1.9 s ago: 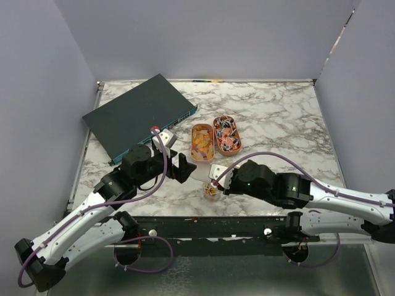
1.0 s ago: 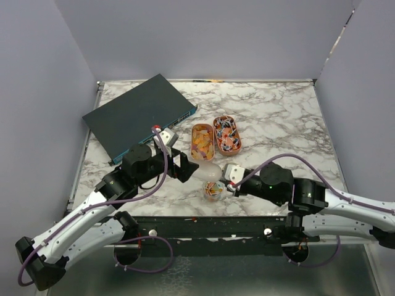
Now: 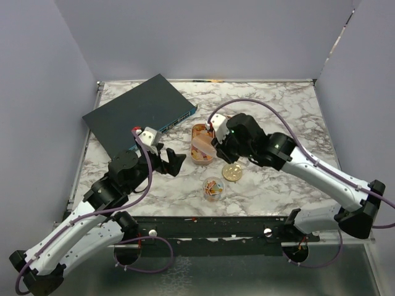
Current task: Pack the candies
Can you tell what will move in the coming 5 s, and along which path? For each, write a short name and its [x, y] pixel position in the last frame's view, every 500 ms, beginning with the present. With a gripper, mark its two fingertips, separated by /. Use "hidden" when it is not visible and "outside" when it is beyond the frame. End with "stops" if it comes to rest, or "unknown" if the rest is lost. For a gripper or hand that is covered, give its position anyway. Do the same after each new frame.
robot's left gripper: [164, 144]/[185, 154] [160, 144]/[181, 154] [157, 145]/[179, 155] [158, 146]/[179, 158] [158, 148]/[179, 160] [158, 147]/[179, 159] [157, 147]/[178, 159] [158, 147]/[180, 159] stops
robot's right gripper: [218, 153]/[221, 149] [216, 156]/[220, 153] [215, 154]/[219, 153] [213, 157]/[218, 155] [211, 158]/[215, 157] [210, 158]/[214, 157] [208, 155]/[212, 154] [207, 154]/[211, 153] [205, 154]/[209, 153] [209, 154]/[212, 153] [212, 154]/[215, 152]

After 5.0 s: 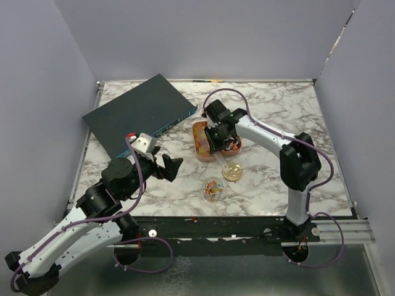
clear plastic scoop: [210, 147] [216, 150] [219, 165] [217, 171] [220, 171] [223, 169] [221, 173] [229, 185] [229, 183] [228, 175] [225, 166]
robot's left gripper: [161, 147]/[182, 158] [164, 148]/[185, 158] [169, 149]/[191, 158] [175, 149]/[196, 159] [177, 148]/[197, 159] [177, 149]/[198, 159] [177, 149]/[197, 159] [173, 147]/[194, 157] [171, 147]/[192, 157] [170, 146]/[191, 156] [168, 147]/[189, 157]
robot's right gripper: [212, 154]/[216, 152] [219, 157]/[223, 155] [224, 169]/[226, 165] [226, 176]/[227, 171] [229, 173]/[230, 168] [231, 173]/[232, 167] [232, 178]/[233, 172] [241, 188]/[241, 182] [246, 187]/[246, 182] [247, 180]/[247, 175] [234, 167]/[236, 162]

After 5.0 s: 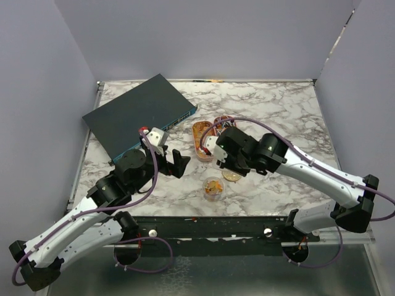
clear plastic scoop: [226, 166] [219, 155] [220, 149] [217, 147] [212, 147] [209, 146] [208, 146] [211, 146] [214, 146] [218, 149] [223, 163]
robot's right gripper: [236, 168]/[237, 163] [219, 158]/[222, 154] [219, 153]/[223, 151] [215, 150]/[219, 149] [213, 153]/[217, 151] [210, 152]/[213, 150] [211, 150]/[215, 149] [213, 151]/[217, 150] [218, 150]/[222, 148] [225, 154]/[229, 152] [231, 169]/[233, 165]

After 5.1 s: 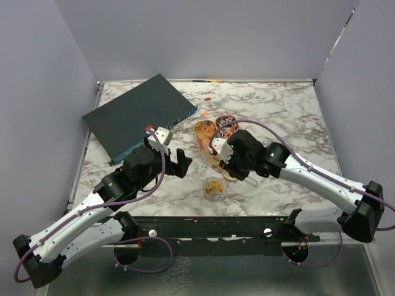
clear plastic scoop: [225, 167] [221, 174] [223, 174] [227, 170] [225, 175] [230, 188] [230, 185] [234, 174] [248, 156] [262, 141] [264, 140]
robot's left gripper: [170, 149]/[191, 158] [179, 154]/[198, 163] [181, 153]/[201, 162] [182, 152]/[202, 161] [181, 152]/[201, 161] [175, 146]/[196, 156] [169, 146]/[191, 156] [167, 146]/[188, 156] stops
robot's right gripper: [231, 173]/[233, 169] [228, 179]/[229, 174] [230, 178]/[231, 174] [234, 174]/[235, 169] [234, 179]/[235, 174] [243, 190]/[243, 185] [243, 187]/[243, 182] [248, 179]/[248, 174] [253, 156]/[256, 152] [263, 142]/[268, 141] [262, 144]/[266, 144]

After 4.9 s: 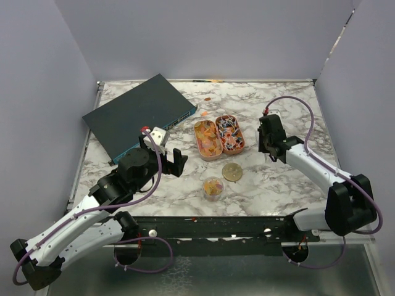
gold jar lid: [232, 172] [232, 172] [232, 172] [232, 172] [232, 172] [232, 172] [232, 172] [230, 173] [225, 175] [220, 177] [215, 183]
robot's right gripper: [262, 145]/[267, 145] [261, 145]/[266, 146] [258, 145]/[269, 147] [255, 139]/[271, 141] [235, 152]/[255, 150] [224, 168]/[243, 164] [222, 173]/[241, 168] [223, 172]/[239, 168] [225, 169]/[241, 164] [218, 171]/[233, 163] [209, 188]/[222, 177]

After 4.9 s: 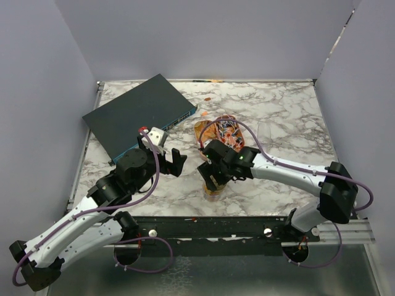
gold jar lid: [215, 182] [214, 186] [213, 188] stops
robot's left gripper: [164, 146]/[186, 155] [164, 145]/[186, 155] [164, 145]/[186, 155] [163, 145]/[185, 155] [164, 146]/[185, 155] [164, 145]/[185, 155] [164, 146]/[186, 155] [164, 146]/[186, 155] [166, 149]/[188, 157] [177, 170]/[195, 175] [196, 190]/[214, 202]
robot's right gripper: [209, 186]/[223, 176] [206, 189]/[219, 178] [206, 193]/[219, 181] [206, 193]/[219, 182] [206, 194]/[220, 183] [205, 195]/[219, 185] [204, 198]/[222, 186] [202, 195]/[220, 183] [206, 189]/[225, 177] [219, 184]/[239, 172] [226, 184]/[247, 175]

